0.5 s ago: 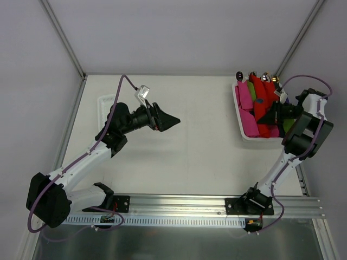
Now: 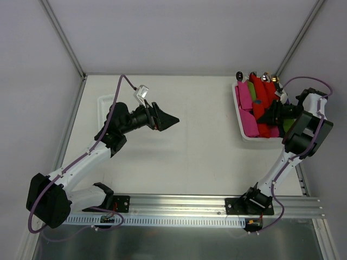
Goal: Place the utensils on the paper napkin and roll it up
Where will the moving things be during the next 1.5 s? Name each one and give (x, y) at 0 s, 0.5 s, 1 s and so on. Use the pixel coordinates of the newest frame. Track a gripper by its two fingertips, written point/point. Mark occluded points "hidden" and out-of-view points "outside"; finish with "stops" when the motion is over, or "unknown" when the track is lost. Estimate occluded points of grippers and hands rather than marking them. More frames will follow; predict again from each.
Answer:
robot's left gripper: (169, 115)/(179, 119) (166, 116)/(176, 119) (155, 121)/(168, 120) (146, 127)/(161, 126)
robot's right gripper: (257, 122)/(259, 124) (264, 122)/(268, 124) (268, 108)/(280, 109) (209, 126)/(220, 117)

